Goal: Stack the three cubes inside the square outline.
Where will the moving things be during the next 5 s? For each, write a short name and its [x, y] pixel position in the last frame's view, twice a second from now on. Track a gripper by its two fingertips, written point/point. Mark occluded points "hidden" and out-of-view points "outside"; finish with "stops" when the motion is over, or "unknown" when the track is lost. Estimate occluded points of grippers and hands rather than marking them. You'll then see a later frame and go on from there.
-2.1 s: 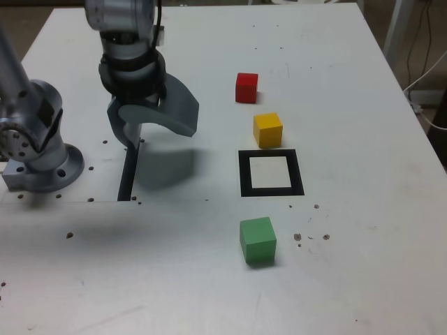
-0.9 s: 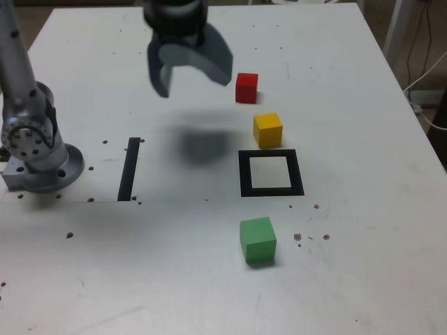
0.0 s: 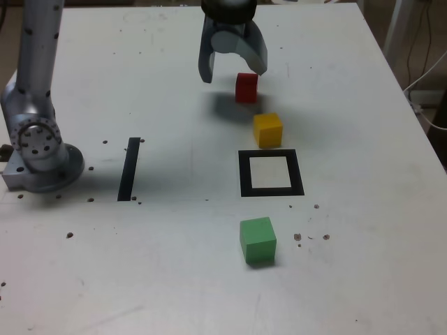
red cube: [247, 88] [247, 88] [247, 88] [245, 89] [243, 79] [244, 103] [259, 141] [267, 157] [267, 162] [268, 164] [269, 165]
gripper: [259, 85]/[213, 77] [267, 89]/[229, 84] [254, 89]/[234, 87] [245, 92]/[238, 91] [244, 78]/[237, 77] [244, 111]/[235, 110] [260, 148]/[252, 147] [270, 165]/[259, 164] [269, 163]/[257, 162] [302, 171]/[256, 166] [308, 157]/[248, 151]

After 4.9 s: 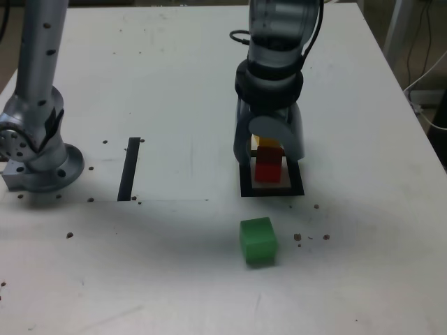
yellow cube: [267, 131] [267, 131] [267, 131] [267, 131] [269, 130] [268, 131] [262, 116] [261, 127] [263, 139] [267, 141] [267, 143]
gripper: [308, 160]/[249, 153] [297, 128]/[237, 125] [286, 129]/[235, 126] [276, 133]/[246, 131] [261, 131]/[254, 131] [259, 131]/[256, 131] [255, 110]/[251, 109] [255, 128]/[251, 128] [257, 139]/[253, 138] [266, 142]/[258, 141] [286, 149]/[256, 144]

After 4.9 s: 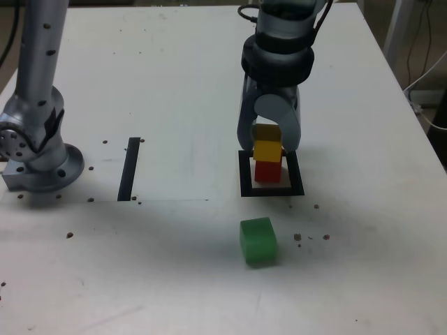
green cube: [258, 241] [258, 241] [258, 241] [258, 241] [258, 241] [258, 241] [258, 241] [249, 221] [241, 202] [244, 180] [254, 157]
gripper: [274, 146]/[258, 144] [310, 148]/[249, 139] [312, 144]/[250, 136] [309, 166]/[240, 155] [283, 213]/[211, 205] [285, 236]/[220, 234] [274, 239]/[237, 240] [256, 240]/[247, 240] [239, 222]/[234, 222] [235, 142]/[230, 142] [252, 110]/[248, 110]

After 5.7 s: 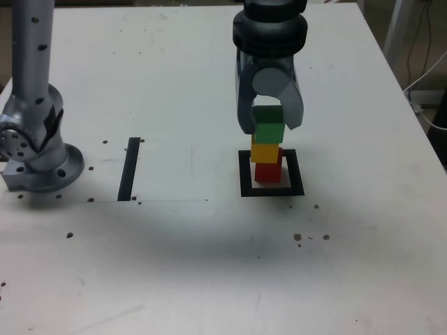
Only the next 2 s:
gripper: [282, 128]/[258, 128] [314, 120]/[249, 119] [305, 109]/[235, 109] [243, 126]/[178, 124] [180, 159]/[120, 149]

